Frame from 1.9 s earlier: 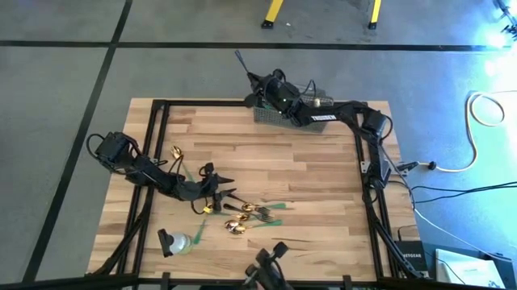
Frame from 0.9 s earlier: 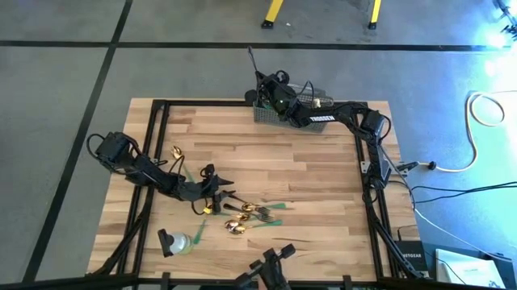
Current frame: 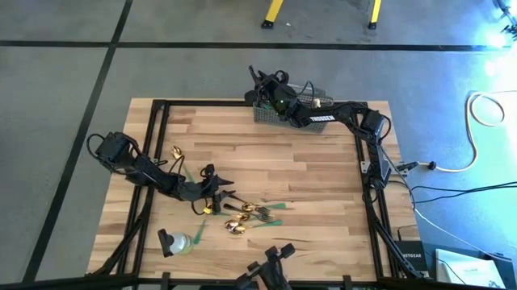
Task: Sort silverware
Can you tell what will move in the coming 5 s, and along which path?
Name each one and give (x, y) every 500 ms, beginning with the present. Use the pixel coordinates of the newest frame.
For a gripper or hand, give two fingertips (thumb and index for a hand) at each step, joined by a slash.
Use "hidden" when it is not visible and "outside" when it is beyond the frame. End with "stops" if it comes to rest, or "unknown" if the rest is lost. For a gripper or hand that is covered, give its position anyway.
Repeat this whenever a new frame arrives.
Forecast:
hand on the right: outside (281, 278)/(289, 263) (276, 262)/(286, 246) (265, 266)/(278, 238) (263, 258)/(276, 232) (259, 252)/(274, 231) (259, 252)/(273, 232) (258, 253)/(273, 233) (257, 254)/(272, 236) (255, 259)/(269, 242) (256, 267)/(269, 251)
robot's right gripper: (255, 73)/(258, 71) (256, 72)/(259, 68) (253, 60)/(255, 56) (250, 74)/(254, 67) (246, 77)/(252, 69) (246, 79)/(250, 72) (247, 78)/(252, 68) (246, 74)/(253, 65) (245, 79)/(251, 71) (248, 78)/(249, 76) (249, 79)/(250, 78)

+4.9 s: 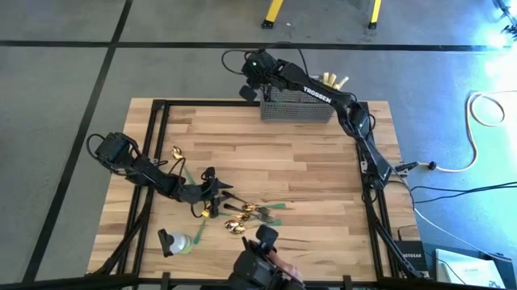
gray mesh utensil basket: (299, 101) (298, 103) (298, 104) (297, 106) (296, 106) (294, 109) (292, 111) (288, 112) stops
black fork: (266, 88) (266, 90) (265, 93) (265, 95) (264, 97) (262, 102) (260, 106) (256, 109) stops
hand on the right: (256, 266)/(269, 250) (256, 271)/(268, 255) (256, 276)/(267, 261) (255, 281)/(267, 267) (255, 286)/(266, 271) (258, 288)/(266, 280) outside outside outside outside outside
robot's right gripper: (249, 77)/(250, 76) (252, 85)/(253, 84) (252, 92)/(253, 91) (248, 92)/(249, 91) (244, 94)/(245, 93) (243, 99)/(244, 98) (243, 100)/(244, 100) (240, 97)/(241, 96) (241, 94)/(242, 93) (247, 90)/(247, 90) (243, 144)/(243, 144)

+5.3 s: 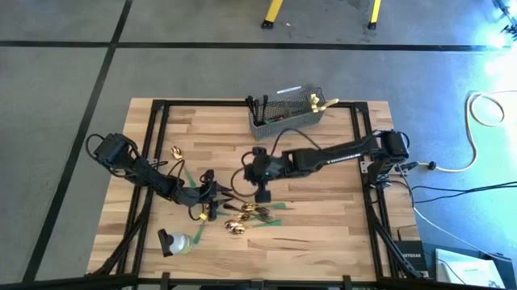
gold spoon with green handle: (263, 206) (263, 206) (263, 206) (263, 206) (262, 206) (262, 204) (261, 203) (262, 201) (263, 200) (273, 189) (286, 175)
robot's right gripper: (245, 176)/(245, 175) (258, 200)/(258, 199) (256, 209)/(256, 209) (254, 212)/(254, 206) (255, 211)/(254, 205) (256, 208)/(255, 202) (254, 204)/(254, 198) (258, 201)/(258, 195) (258, 198)/(258, 194) (257, 198)/(257, 198) (261, 187)/(261, 187)

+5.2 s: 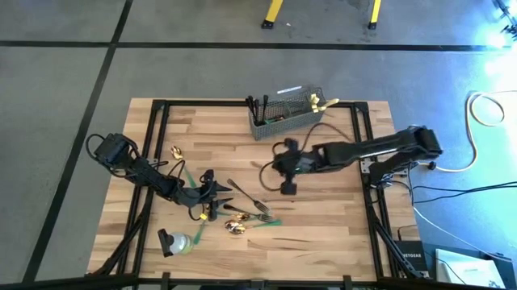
gold spoon with green handle: (291, 169) (309, 140) (310, 105) (301, 101) (297, 107) (297, 107) (300, 105) (297, 110) (297, 105) (298, 105) (295, 108)
robot's right gripper: (272, 169)/(272, 169) (291, 131)/(291, 131) (312, 100)/(312, 100) (306, 99)/(306, 99) (303, 98)/(303, 98) (307, 98)/(304, 96) (304, 92)/(302, 89) (303, 96)/(301, 93) (276, 122)/(277, 119) (289, 113)/(292, 111) (292, 114)/(295, 112)

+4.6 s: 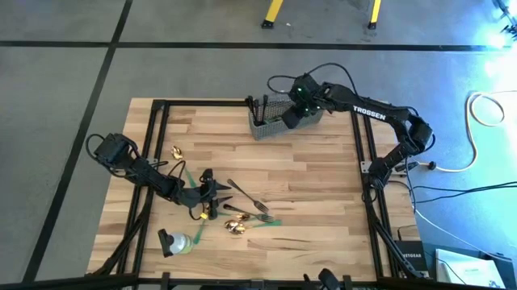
gold spoon with green handle: (298, 106) (294, 109) (289, 111) (287, 113) (288, 112) (287, 112) (286, 114) (285, 116) (284, 117) (282, 118) (280, 119)
hand on the right: outside outside outside outside outside (316, 288)/(331, 284) (315, 288)/(331, 280) (313, 288)/(329, 277) (309, 288)/(324, 279) (305, 288)/(319, 281) (301, 288)/(314, 283)
robot's right gripper: (290, 114)/(292, 112) (292, 116)/(295, 113) (292, 113)/(293, 110) (295, 118)/(295, 114) (287, 114)/(288, 111) (295, 114)/(296, 110) (298, 110)/(299, 106) (301, 112)/(302, 108) (295, 116)/(296, 113) (290, 118)/(290, 114) (286, 122)/(286, 118)

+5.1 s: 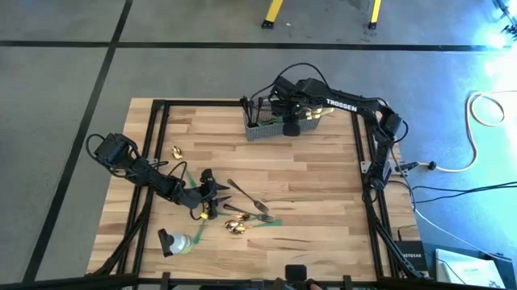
gray mesh utensil basket: (282, 115) (282, 115) (282, 115) (281, 116) (281, 118) (280, 119) (279, 121) (279, 122) (278, 123) stops
black fork: (248, 112) (248, 112) (248, 112) (248, 113) (248, 115) (247, 119) (246, 120) (246, 120) (243, 120) stops
gold spoon with green handle: (279, 119) (279, 119) (279, 119) (279, 120) (278, 122) (277, 124) (276, 125) (276, 126) (275, 127) stops
hand on the right: (301, 288)/(313, 284) (301, 288)/(312, 284) (301, 288)/(312, 284) (299, 288)/(311, 283) (298, 286)/(313, 280) (297, 282)/(317, 276) (295, 283)/(318, 279) (294, 286)/(317, 284) (292, 287)/(308, 280) (291, 287)/(297, 276) (288, 288)/(291, 277)
robot's right gripper: (285, 122)/(285, 118) (283, 122)/(283, 119) (283, 123)/(283, 119) (283, 124)/(283, 118) (284, 123)/(283, 117) (284, 127)/(281, 121) (280, 128)/(277, 123) (275, 130)/(273, 124) (269, 130)/(266, 124) (267, 131)/(263, 126) (265, 136)/(263, 134)

